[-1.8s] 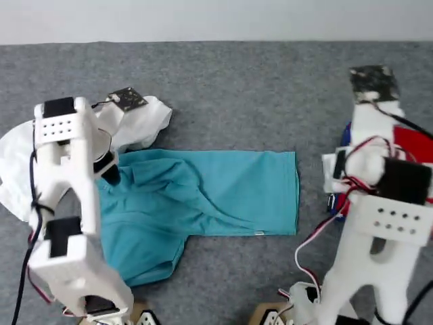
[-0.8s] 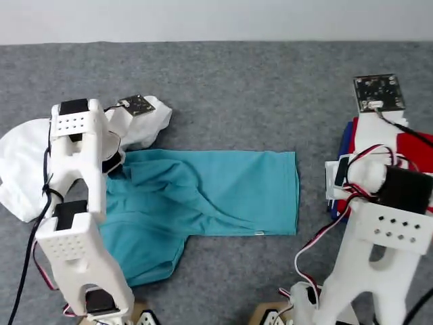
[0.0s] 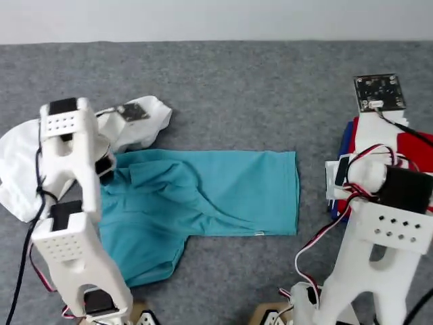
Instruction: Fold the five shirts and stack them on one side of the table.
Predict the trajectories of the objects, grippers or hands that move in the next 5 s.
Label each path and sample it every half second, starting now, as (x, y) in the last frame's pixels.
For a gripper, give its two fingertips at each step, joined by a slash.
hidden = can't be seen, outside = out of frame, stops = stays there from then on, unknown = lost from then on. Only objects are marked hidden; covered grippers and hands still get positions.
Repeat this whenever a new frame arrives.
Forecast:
white shirt: (73, 152) (73, 152) (73, 152) (73, 152) (73, 152) (73, 152) (73, 152) (70, 152) (56, 152) stops
left gripper: (100, 181)/(108, 184) (108, 183)/(120, 187) (112, 185)/(118, 187) (105, 194)/(110, 195) (96, 202)/(102, 202) (89, 184)/(97, 186) (97, 155)/(104, 158) (107, 151)/(113, 153) (59, 143)/(65, 145) (64, 142)/(70, 145) (96, 158)/(102, 160)
right gripper: (352, 175)/(359, 174) (353, 175)/(360, 174) (353, 175)/(360, 174) (352, 175)/(359, 174) (348, 176)/(355, 175) (331, 177)/(337, 176) (309, 172)/(315, 169) (311, 172)/(317, 169) (316, 171)/(323, 168) (298, 170)/(305, 167) (272, 173)/(279, 170)

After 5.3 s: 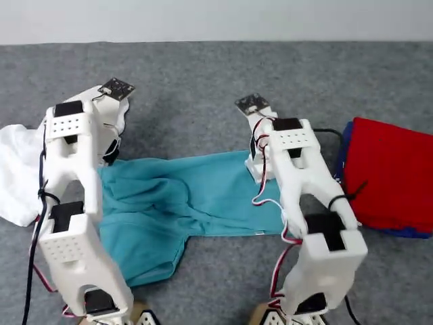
left gripper: (103, 162)/(109, 165) (89, 163)/(95, 165) (87, 161)/(93, 163) (92, 157)/(99, 158) (97, 152)/(104, 154) (77, 150)/(83, 152) (14, 185)/(20, 185) (1, 207)/(7, 206) (5, 218)/(11, 217) (7, 222)/(13, 220) (7, 222)/(13, 220)
right gripper: (267, 178)/(273, 175) (280, 175)/(287, 172) (287, 180)/(294, 177) (289, 191)/(296, 188) (291, 202)/(299, 199) (267, 192)/(275, 188) (204, 216)/(211, 210) (177, 219)/(186, 209) (177, 224)/(186, 216) (176, 227)/(182, 222) (162, 217)/(167, 212)

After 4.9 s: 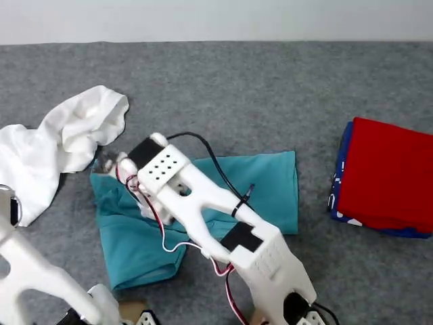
right gripper: (167, 222)/(172, 217) (143, 198)/(148, 193) (134, 207)/(139, 201) (133, 201)/(138, 196) (133, 196)/(138, 191) (134, 191)/(138, 186) (139, 185)/(144, 180) (136, 179)/(143, 170) (121, 198)/(128, 188) (116, 204)/(122, 194) (122, 190)/(128, 181)

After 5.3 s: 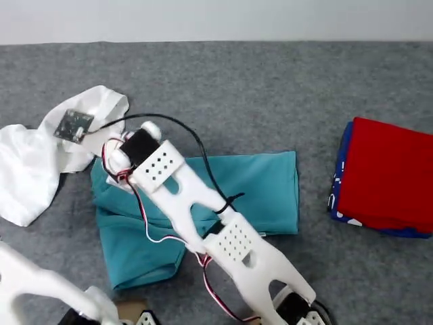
teal shirt: (185, 209) (185, 209) (185, 209) (185, 209) (185, 209) (188, 205) (195, 198) (200, 193) stops
right gripper: (126, 182)/(132, 173) (141, 234)/(145, 224) (128, 277)/(132, 265) (131, 288)/(133, 278) (130, 282)/(132, 277) (135, 260)/(138, 255) (147, 219)/(150, 214) (161, 188)/(166, 184) (163, 201)/(168, 196) (178, 225)/(185, 218) (176, 205)/(183, 198)

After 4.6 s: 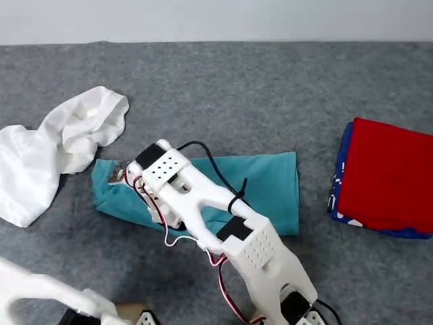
teal shirt: (200, 194) (200, 195) (200, 195) (200, 195) (200, 195) (200, 195) (200, 195) (200, 195) (210, 195) (228, 194) (213, 193)
left gripper: outside outside outside (29, 235)/(36, 234) (32, 234)/(39, 233) (35, 233)/(42, 231) stops
right gripper: (182, 230)/(189, 223) (174, 199)/(182, 192) (208, 175)/(217, 168) (259, 160)/(271, 156) (266, 169)/(281, 165) (272, 177)/(290, 175) (276, 185)/(295, 183) (271, 189)/(283, 188) (281, 191)/(288, 190) (298, 188)/(305, 188) (258, 183)/(264, 181)

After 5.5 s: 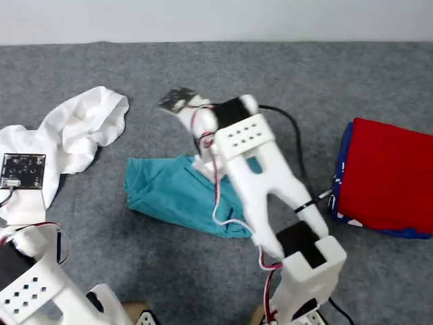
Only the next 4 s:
teal shirt: (197, 192) (182, 190) (178, 190) (178, 190) (179, 190) (179, 190) (177, 192) (174, 194) (171, 196)
right gripper: (215, 177)/(221, 173) (169, 181)/(174, 177) (143, 183)/(149, 178) (169, 167)/(177, 161) (183, 176)/(194, 167) (184, 190)/(192, 183) (170, 196)/(175, 191) (150, 201)/(154, 196) (139, 196)/(145, 188)

